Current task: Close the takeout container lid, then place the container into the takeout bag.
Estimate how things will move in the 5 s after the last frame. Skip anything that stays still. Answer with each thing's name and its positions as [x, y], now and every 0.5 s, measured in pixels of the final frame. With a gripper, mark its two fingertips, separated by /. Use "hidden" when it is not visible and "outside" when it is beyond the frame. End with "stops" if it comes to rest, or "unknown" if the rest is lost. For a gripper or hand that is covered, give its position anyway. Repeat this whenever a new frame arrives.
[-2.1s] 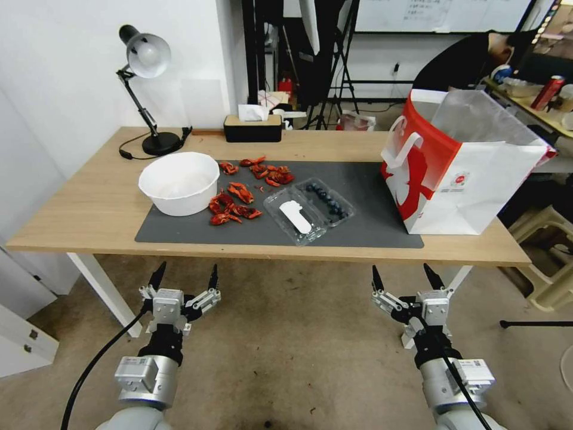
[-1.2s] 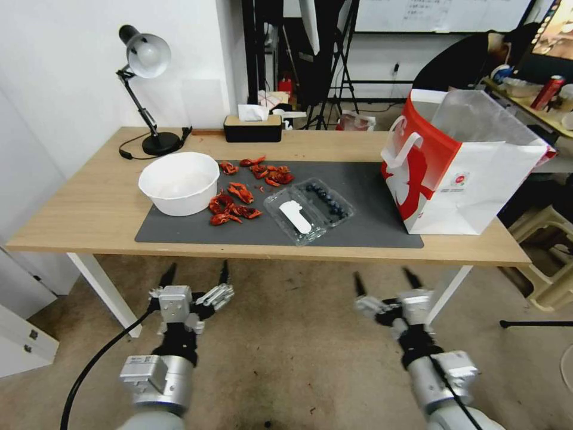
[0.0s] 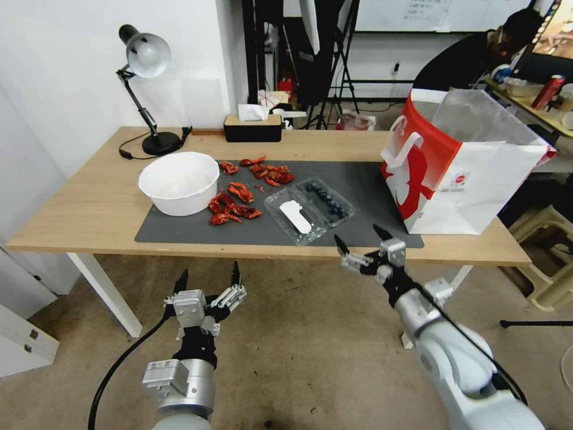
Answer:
clear plastic container of blueberries: [309, 211] [309, 211] [309, 211] [309, 211] [309, 211] [310, 210] [316, 207] [320, 206] stops
robot's right gripper: [373, 231]/[336, 242] [369, 196]/[333, 203] [379, 192]/[343, 199] [379, 193]/[344, 202] [379, 194]/[345, 204] [384, 197]/[350, 205] [389, 200]/[353, 209] [390, 203]/[354, 211] stops

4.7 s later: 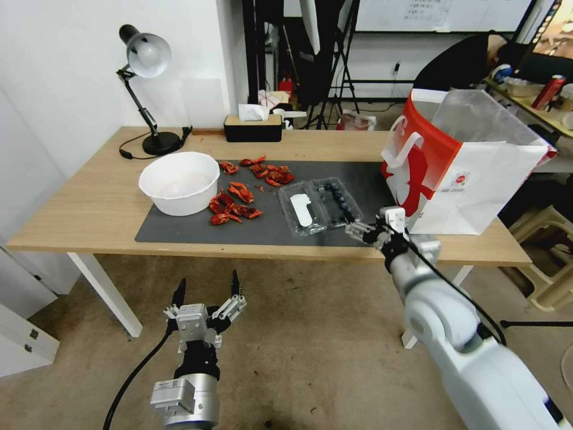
robot's left gripper: [187, 280]/[235, 272] [191, 279]/[238, 270] [205, 275]/[247, 262] [250, 263]/[274, 243] [260, 238]/[289, 226] [272, 225]/[301, 219] [301, 227]/[327, 218] [326, 230]/[352, 214] [328, 233]/[356, 212] stops
robot's right gripper: [385, 206]/[346, 210] [403, 214]/[363, 223] [414, 247]/[377, 256] [411, 267]/[373, 276] [409, 268]/[371, 278] [413, 268]/[374, 278] [414, 273]/[374, 283] [416, 278]/[377, 287] stops

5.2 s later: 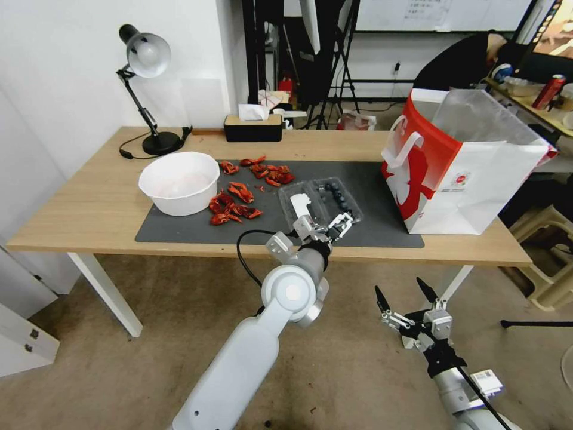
clear plastic container of blueberries: [321, 206] [321, 206] [320, 206] [320, 203] [323, 199] [328, 198] [332, 197] stops
robot's left gripper: [328, 236]/[351, 212] [325, 235]/[348, 211] [319, 233]/[341, 209] [317, 227]/[337, 201] [314, 219]/[333, 193] [316, 208]/[334, 182] [322, 201]/[341, 176] [335, 199]/[355, 176] [345, 195]/[367, 173] [346, 195]/[368, 174] [347, 196]/[357, 188]

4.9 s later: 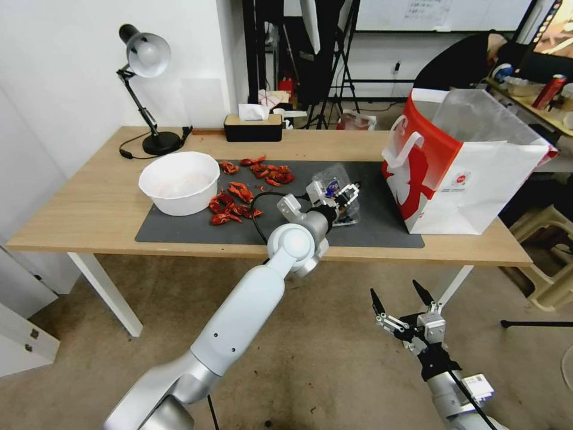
robot's left gripper: [347, 196]/[360, 185] [345, 201]/[346, 201] [342, 205]/[342, 205] stops
robot's right gripper: [413, 281]/[372, 290] [411, 270]/[370, 278] [412, 230]/[381, 225] [386, 215]/[364, 203] [380, 210]/[361, 192] [365, 207]/[346, 189] [364, 214]/[341, 198] [364, 211]/[339, 198] [358, 211]/[334, 199] [356, 211]/[332, 198] [352, 210]/[329, 196]

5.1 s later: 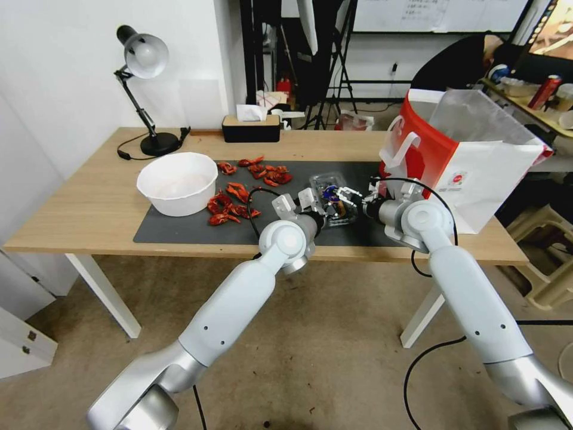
robot's left gripper: [338, 206]/[338, 205] [338, 205]/[338, 205] [339, 205]/[339, 205] [340, 205]/[340, 205] [339, 206]/[339, 206] [336, 207]/[336, 207] [326, 212]/[326, 212] [305, 217]/[306, 217] [293, 223]/[293, 223] [274, 245]/[278, 243] [236, 254]/[260, 247]
robot's right gripper: [352, 210]/[329, 196] [349, 210]/[326, 196] [344, 209]/[320, 196] [341, 208]/[321, 196] [336, 206]/[328, 201] [333, 204]/[333, 204] [334, 202]/[334, 202] [336, 201]/[336, 201] [334, 201]/[334, 201] [333, 195]/[333, 195] [332, 182]/[332, 182]

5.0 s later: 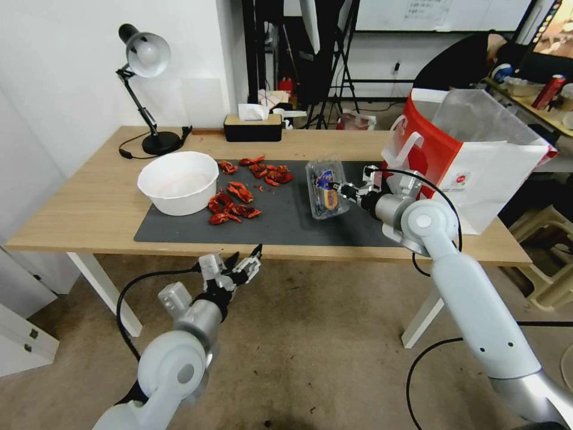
clear plastic container of blueberries: [328, 189] [355, 139] [407, 99] [475, 65] [482, 62] [500, 53] [486, 77] hidden hidden hidden hidden
robot's left gripper: [236, 254]/[260, 247] [203, 250]/[241, 253] [201, 253]/[240, 257] [201, 255]/[240, 258] [204, 256]/[242, 258] [208, 261]/[246, 263] [208, 263]/[246, 265] [209, 263]/[246, 264] [203, 262]/[241, 263] [197, 264]/[236, 267] [189, 269]/[228, 270]
robot's right gripper: [332, 182]/[332, 182] [349, 145]/[349, 145] [428, 79]/[428, 79] [482, 69]/[482, 69] [486, 65]/[486, 65] [506, 61]/[506, 61] [513, 75]/[488, 72] [517, 84]/[464, 78] [449, 88]/[401, 90] [427, 155]/[383, 167] [424, 245]/[381, 251]

